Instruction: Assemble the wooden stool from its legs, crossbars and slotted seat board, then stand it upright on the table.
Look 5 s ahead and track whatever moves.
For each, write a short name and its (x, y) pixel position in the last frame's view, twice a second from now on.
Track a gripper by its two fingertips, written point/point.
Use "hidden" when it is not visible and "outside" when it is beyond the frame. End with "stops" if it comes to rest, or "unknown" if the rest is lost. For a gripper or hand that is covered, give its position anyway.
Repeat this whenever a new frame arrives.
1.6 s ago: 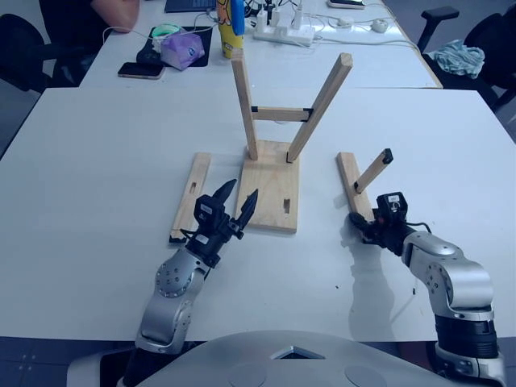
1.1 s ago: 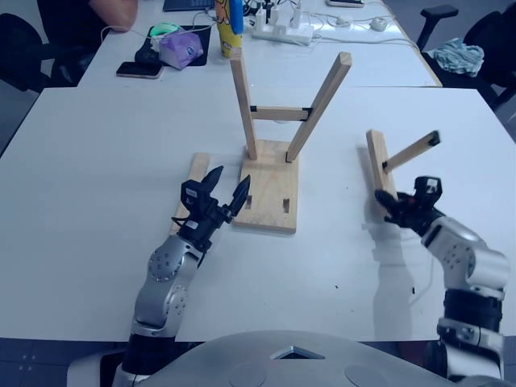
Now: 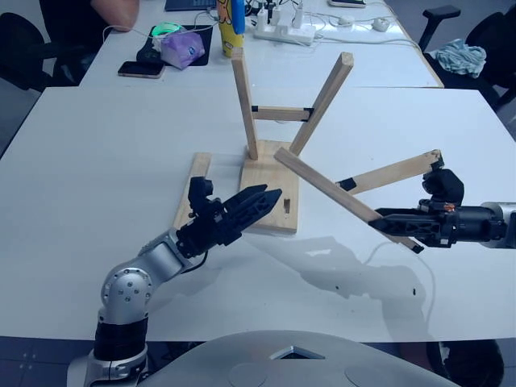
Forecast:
slotted wooden leg: (347, 200) (352, 195) (356, 191) (360, 187) (358, 186) (356, 184) (351, 183) stops
short wooden crossbar: (390, 173) (388, 176) (386, 180) (384, 183) (380, 184) (375, 185) (368, 185) (380, 187) stops
left gripper: (267, 185)/(282, 190) (268, 188)/(285, 194) (269, 191)/(288, 197) (270, 194)/(291, 200) (272, 194)/(293, 201) (273, 195)/(294, 202) (273, 193)/(295, 200) (272, 193)/(294, 199) (274, 193)/(298, 200) stops
right gripper: (368, 223)/(375, 210) (365, 218)/(376, 207) (362, 212)/(378, 203) (361, 205)/(380, 197) (362, 190)/(385, 180) (363, 180)/(386, 169) (361, 189)/(374, 181) (375, 173)/(379, 169) (365, 160)/(376, 150) (373, 172)/(385, 160) (371, 182)/(382, 169)

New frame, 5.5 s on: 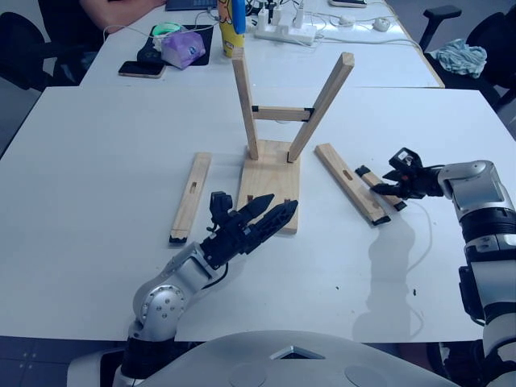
short wooden crossbar: (381, 188) (382, 186) (382, 185) (380, 185) (360, 185) (336, 183) (311, 182) (295, 186) (289, 190) (285, 192) (281, 194)
left gripper: (274, 194)/(298, 201) (275, 192)/(300, 199) (275, 191)/(299, 198) (266, 185)/(289, 192) (262, 181)/(285, 185) (261, 177)/(281, 177) (259, 173)/(278, 170) (259, 173)/(284, 167) (259, 173)/(282, 168) (267, 172)/(281, 171) (266, 172)/(275, 172)
right gripper: (370, 188)/(382, 177) (372, 186)/(389, 172) (371, 185)/(388, 174) (370, 185)/(382, 177) (351, 187)/(363, 179) (328, 188)/(340, 180) (306, 189)/(318, 181) (290, 194)/(302, 183) (284, 199)/(294, 187) (279, 199)/(290, 188) (276, 202)/(286, 191)

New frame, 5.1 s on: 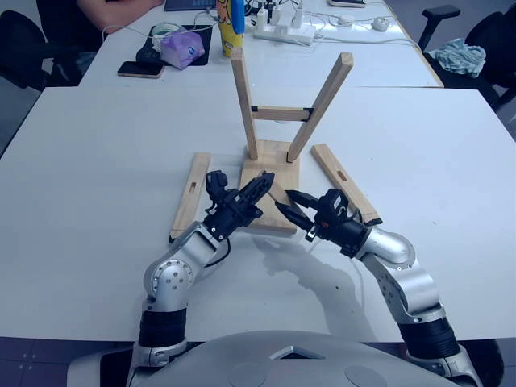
short wooden crossbar: (280, 194) (277, 192) (269, 185) (274, 188) (285, 197) (292, 204) (299, 212) (299, 218) (332, 183) (366, 148) (364, 152)
left gripper: (265, 172)/(274, 173) (260, 168)/(268, 168) (251, 160)/(259, 160) (270, 160)/(279, 168) (291, 168)/(300, 181) (300, 174)/(309, 188) (309, 181)/(318, 195) (312, 153)/(323, 171) (292, 132)/(306, 145) (271, 121)/(287, 128) (268, 124)/(283, 130)
right gripper: (275, 202)/(285, 191) (276, 202)/(288, 186) (284, 198)/(307, 175) (299, 190)/(313, 162) (305, 192)/(310, 165) (299, 203)/(305, 182) (294, 214)/(301, 200) (291, 219)/(298, 210) (325, 183)/(333, 178) (359, 146)/(367, 145) (357, 149)/(366, 148)

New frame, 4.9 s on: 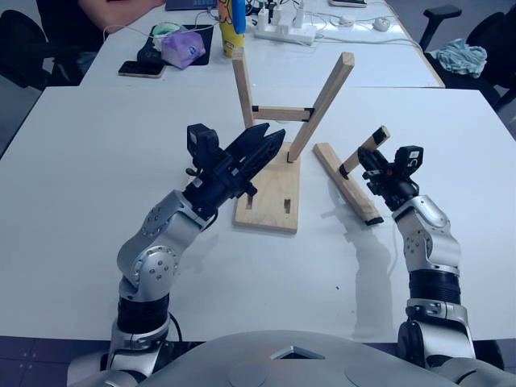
short wooden crossbar: (364, 152) (361, 155) (360, 156) stops
left gripper: (269, 123)/(285, 130) (261, 126)/(277, 131) (260, 125)/(276, 131) (258, 125)/(274, 130) (258, 125)/(273, 130) (259, 128)/(275, 133) (262, 127)/(279, 132) (266, 126)/(282, 130) (268, 125)/(284, 129) stops
right gripper: (358, 148)/(367, 147) (355, 152)/(364, 151) (352, 155)/(365, 153) (348, 157)/(366, 155) (350, 148)/(369, 146) (369, 95)/(379, 94) (374, 84)/(381, 83) (376, 80)/(383, 78) (384, 54)/(392, 53) (387, 46)/(395, 46) (382, 66)/(389, 65)

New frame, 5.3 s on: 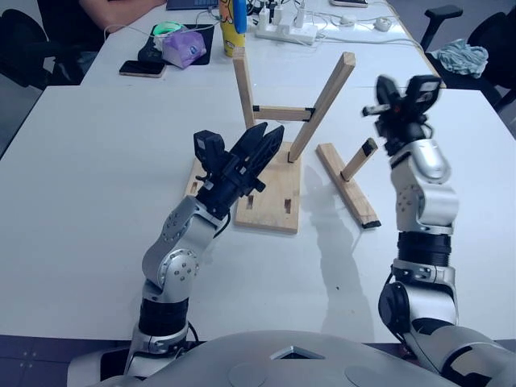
slotted wooden leg: (347, 185) (347, 185) (347, 185) (344, 185) (354, 189) (345, 196) (317, 202) (306, 208) (302, 211) (294, 208) (238, 183)
short wooden crossbar: (359, 160) (356, 160) (356, 160) (355, 160) (372, 161) (372, 162) (353, 163) (343, 167) (338, 171) (333, 173) (274, 156)
left gripper: (268, 123)/(284, 126) (256, 132)/(272, 134) (250, 137)/(266, 139) (248, 137)/(264, 140) (238, 141)/(256, 142) (239, 152)/(257, 152) (253, 167)/(267, 166) (261, 171)/(272, 168) (265, 171)/(274, 169) (263, 166)/(271, 164) (211, 148)/(219, 146)
right gripper: (379, 77)/(386, 76) (371, 149)/(385, 145) (350, 188)/(370, 179) (338, 196)/(358, 186) (354, 202)/(371, 192) (352, 211)/(365, 199) (329, 221)/(338, 206) (320, 228)/(327, 214) (316, 233)/(323, 218) (314, 236)/(318, 221) (348, 205)/(345, 197)

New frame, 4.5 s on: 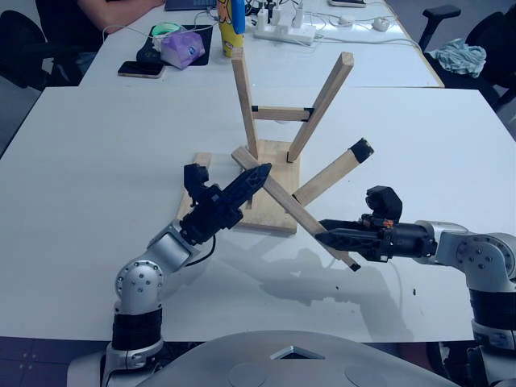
slotted wooden leg: (294, 208) (238, 183) (190, 145) (226, 141) (256, 133) (266, 141) (269, 146) (270, 151) (270, 155) (265, 159) (263, 160)
short wooden crossbar: (333, 173) (274, 156) (236, 121) (278, 127) (302, 127) (306, 140) (305, 147) (306, 150) (308, 154) (304, 158) (302, 160)
wooden seat board with two braced legs: (278, 157) (278, 157) (278, 157) (279, 152) (284, 141) stops
left gripper: (263, 166)/(271, 164) (211, 148)/(219, 146) (163, 106)/(173, 102) (213, 92)/(222, 100) (252, 89)/(271, 113) (269, 105)/(283, 132) (275, 116)/(287, 142) (275, 121)/(287, 146) (274, 127)/(286, 150) (267, 134)/(279, 156) (264, 135)/(276, 157)
right gripper: (314, 236)/(318, 221) (348, 205)/(345, 197) (282, 234)/(292, 202) (277, 224)/(283, 197) (298, 210)/(308, 181) (288, 210)/(303, 188) (284, 205)/(296, 192) (284, 198)/(290, 193) stops

